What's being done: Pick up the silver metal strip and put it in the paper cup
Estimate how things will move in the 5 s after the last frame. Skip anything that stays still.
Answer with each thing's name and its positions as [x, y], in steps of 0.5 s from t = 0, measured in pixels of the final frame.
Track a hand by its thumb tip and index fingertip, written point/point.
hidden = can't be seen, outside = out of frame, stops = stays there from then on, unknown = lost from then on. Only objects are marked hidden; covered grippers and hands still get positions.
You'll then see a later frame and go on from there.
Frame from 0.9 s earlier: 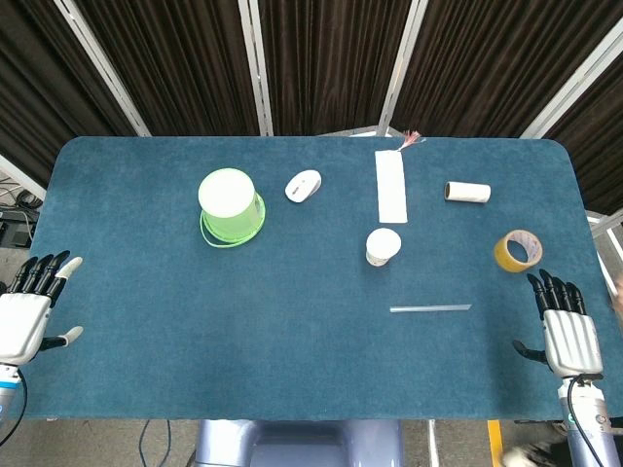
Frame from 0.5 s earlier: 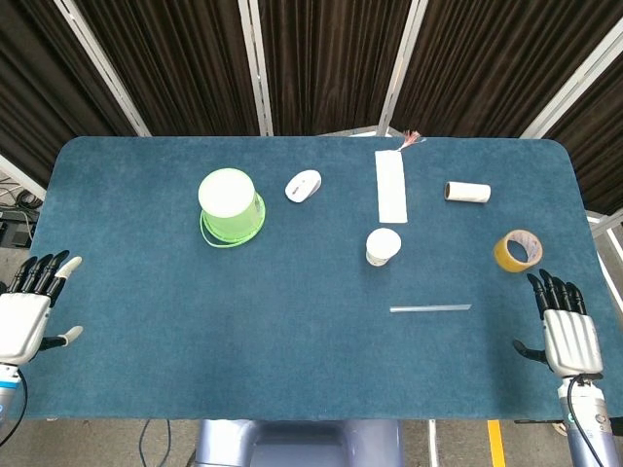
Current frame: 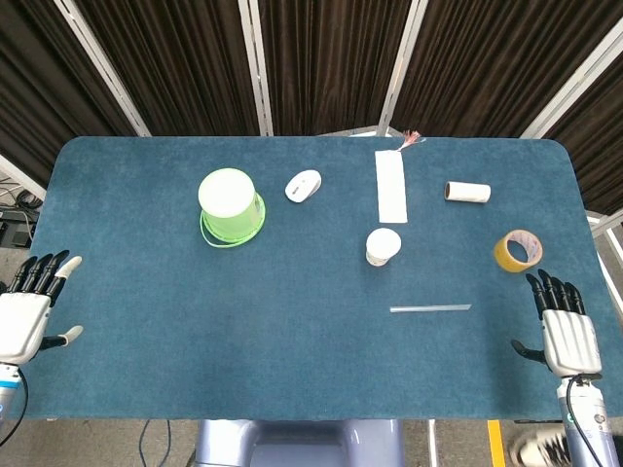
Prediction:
silver metal strip: [430, 308] [430, 308] [430, 308] [430, 308] [430, 308] [430, 308] [431, 308] [429, 308] [417, 298] [411, 253] [405, 221]
right robot hand: [512, 341]/[527, 274] [491, 331]/[496, 279] [442, 325]/[445, 291] [408, 318]/[410, 298] [409, 315]/[411, 298] [413, 315]/[416, 303] [416, 313]/[418, 303] [415, 312]/[417, 303] [402, 299]/[405, 291] [404, 255]/[406, 245] [403, 223]/[406, 213]

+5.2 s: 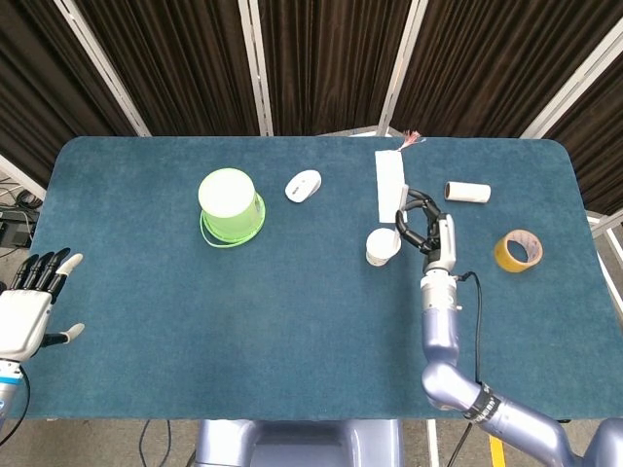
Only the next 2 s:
silver metal strip: [400, 216] [390, 217] [384, 219] [380, 233] [371, 235]
right robot hand: [398, 218]/[402, 209] [388, 216]/[392, 208] [382, 218]/[385, 211] [380, 223]/[386, 211] [382, 228]/[390, 208]

